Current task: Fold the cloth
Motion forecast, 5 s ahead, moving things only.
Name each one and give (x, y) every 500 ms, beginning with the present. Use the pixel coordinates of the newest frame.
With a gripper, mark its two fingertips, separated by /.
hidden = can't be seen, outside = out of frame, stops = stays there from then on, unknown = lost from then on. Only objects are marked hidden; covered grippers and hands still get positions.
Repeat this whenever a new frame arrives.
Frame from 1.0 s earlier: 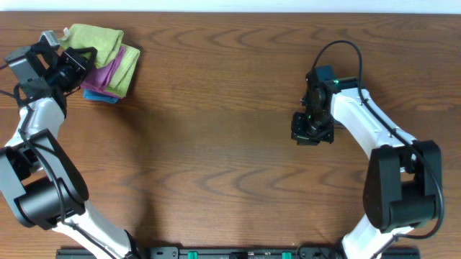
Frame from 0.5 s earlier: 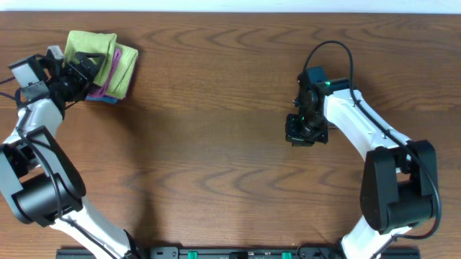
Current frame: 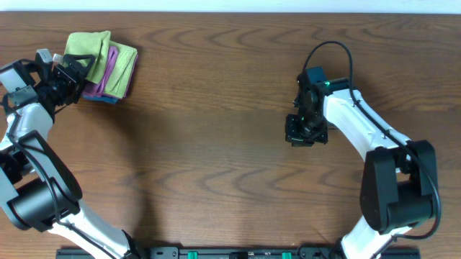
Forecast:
robot's left gripper: (86, 77)/(93, 57) (95, 77)/(102, 57) (108, 76)/(115, 56) (101, 83)/(109, 62) (99, 87)/(109, 66) (95, 99)/(114, 82) (118, 131)/(153, 136) (124, 167)/(162, 175) (128, 168)/(167, 182) (140, 154)/(176, 173) (147, 157)/(180, 173)
robot's right gripper: (293, 144)/(293, 144) (293, 144)/(293, 144) (293, 144)/(293, 144) (293, 145)/(293, 145) (288, 145)/(288, 145) (287, 141)/(287, 141) (306, 137)/(320, 136) (303, 148)/(344, 145) stops

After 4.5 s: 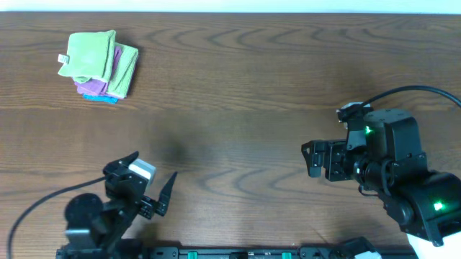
robot's left gripper: (140, 154)/(176, 173) (147, 157)/(180, 173) (134, 156)/(169, 166) (125, 157)/(161, 163) stops
robot's right gripper: (303, 148)/(344, 145) (303, 148)/(344, 145) (303, 148)/(344, 145) (303, 148)/(344, 145) (303, 148)/(344, 145) (322, 133)/(367, 129) (337, 155)/(380, 157) (328, 166)/(367, 167) (325, 169)/(363, 171) stops

